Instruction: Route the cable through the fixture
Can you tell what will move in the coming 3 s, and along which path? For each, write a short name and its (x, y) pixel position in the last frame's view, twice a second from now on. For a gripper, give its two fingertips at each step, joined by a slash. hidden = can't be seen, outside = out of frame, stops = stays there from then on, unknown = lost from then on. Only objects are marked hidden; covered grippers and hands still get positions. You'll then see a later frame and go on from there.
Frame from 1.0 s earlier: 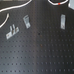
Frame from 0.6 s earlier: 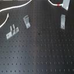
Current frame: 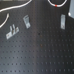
white cable with red tape: (57, 6) (58, 8) (60, 7) (59, 10) (59, 11) (58, 14) (58, 17)
robot gripper: outside (70, 6)/(71, 4) (65, 10)/(66, 8) (60, 13)/(61, 11) (59, 14)/(60, 12) (58, 16)/(59, 14) (57, 18)/(58, 16)

